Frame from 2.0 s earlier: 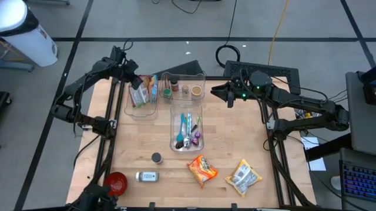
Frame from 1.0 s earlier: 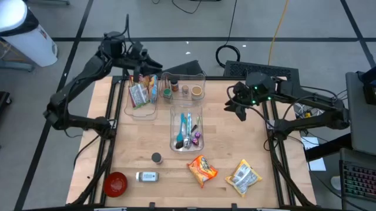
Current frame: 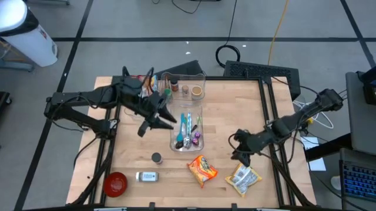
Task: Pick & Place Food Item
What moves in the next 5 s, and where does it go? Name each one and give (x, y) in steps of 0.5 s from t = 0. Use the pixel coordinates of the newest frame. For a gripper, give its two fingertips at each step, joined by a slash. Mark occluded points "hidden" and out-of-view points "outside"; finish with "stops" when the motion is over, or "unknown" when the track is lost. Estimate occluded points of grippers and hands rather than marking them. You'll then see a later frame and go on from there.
yellow and silver snack bag: (243, 178) (243, 178) (243, 178) (243, 178) (243, 178) (243, 179) (230, 166) (220, 145) (214, 143) (212, 140) (210, 137)
robot's left gripper: (177, 122)/(174, 128) (178, 138)/(174, 144) (177, 140)/(174, 146) (177, 141)/(174, 146) (178, 139)/(175, 145) (179, 137)/(176, 143) (186, 127)/(184, 133) (202, 127)/(200, 133) (209, 127)/(208, 133) stops
robot's right gripper: (232, 158)/(233, 154) (229, 169)/(231, 166) (245, 162)/(247, 159) (245, 166)/(247, 164) (246, 166)/(248, 164) (243, 167)/(244, 167) (224, 156)/(224, 156) (214, 140)/(214, 140) (212, 134)/(212, 134) (212, 134)/(212, 134) (211, 131)/(211, 131)

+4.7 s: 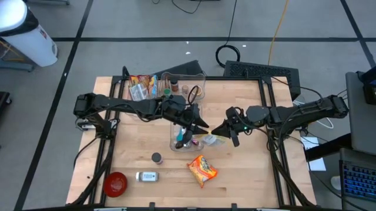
yellow and silver snack bag: (211, 139) (208, 136) (205, 133) (202, 127) (200, 121) (206, 123) (205, 129) (202, 130) (201, 127) (201, 125) (201, 121)
robot's left gripper: (209, 127)/(208, 133) (209, 130)/(209, 131) (209, 130)/(209, 130) (205, 118)/(205, 118) (204, 115)/(204, 116) (204, 113)/(204, 114) (205, 106)/(204, 112) (205, 115)/(203, 122) (207, 114)/(205, 121) (204, 116)/(203, 120) (203, 116)/(203, 116)
robot's right gripper: (211, 133)/(211, 133) (211, 131)/(211, 131) (210, 127)/(209, 127) (214, 122)/(213, 118) (213, 121)/(213, 118) (213, 120)/(213, 120) (208, 127)/(208, 127) (204, 122)/(204, 122) (204, 121)/(204, 121) (204, 121)/(204, 121) (204, 117)/(204, 116)

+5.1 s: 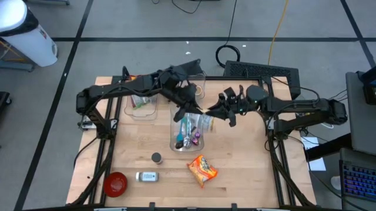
yellow and silver snack bag: (201, 120) (177, 102) (155, 92) (143, 94) (142, 96) (140, 97) stops
robot's left gripper: (203, 114)/(203, 114) (182, 93)/(182, 93) (153, 85)/(153, 85) (140, 88)/(140, 88) (140, 91)/(140, 91) (138, 91)/(138, 91) (137, 92)/(137, 92) stops
robot's right gripper: (205, 114)/(205, 112) (211, 98)/(210, 95) (212, 95)/(211, 92) stops

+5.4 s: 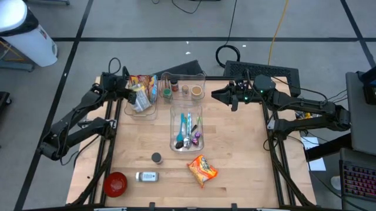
orange snack bag: (202, 171) (202, 171) (202, 171) (202, 171) (202, 171) (202, 171) (202, 171) (202, 171) (202, 171) (201, 171) (201, 159)
robot's left gripper: (134, 90)/(137, 92) (136, 75)/(138, 77) (148, 81)/(148, 83) (157, 103)/(156, 106) (158, 115)/(157, 119) (158, 118)/(157, 122) (161, 121)/(161, 123) (178, 124)/(177, 126) (182, 127)/(181, 129) stops
robot's right gripper: (211, 95)/(211, 93) (212, 95)/(212, 91) (208, 126)/(207, 122) (217, 159)/(217, 155) (218, 175)/(218, 172) (214, 167)/(212, 162) (219, 175)/(216, 172) (219, 169)/(215, 167) (216, 175)/(213, 172) (214, 177)/(211, 174) (210, 168)/(210, 168)

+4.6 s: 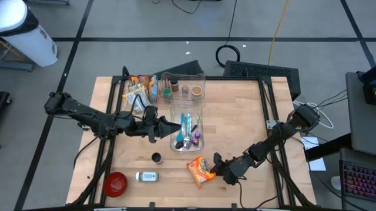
orange snack bag: (201, 171) (200, 156) (200, 141) (197, 126) (193, 117) (192, 116) (192, 117) (191, 117) (191, 117) (190, 116) (190, 114)
robot's left gripper: (182, 127)/(181, 129) (181, 125)/(179, 126) (188, 121)/(188, 125) (201, 124)/(204, 129) (198, 117)/(202, 120) (199, 116)/(202, 119) (200, 119)/(200, 119) (192, 117)/(192, 117) (191, 111)/(191, 111) (191, 107)/(191, 108) (191, 110)/(194, 116)
robot's right gripper: (213, 175)/(210, 173) (209, 165)/(209, 165) (205, 137)/(205, 137) (199, 114)/(199, 114) (197, 106)/(197, 106) stops

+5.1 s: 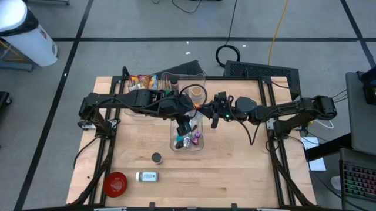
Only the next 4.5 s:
orange snack bag: (190, 114) (190, 113) (189, 113) (190, 113) (179, 108) (165, 102) (158, 89) (181, 84) (174, 89) (146, 99)
robot's left gripper: (191, 110)/(194, 117) (190, 104)/(193, 112) (191, 103)/(193, 108) (192, 109)/(192, 109) (187, 106)/(187, 106) (159, 102)/(159, 102) (151, 88)/(151, 88) (175, 83)/(175, 83) (178, 87)/(178, 87) (142, 97)/(142, 97)

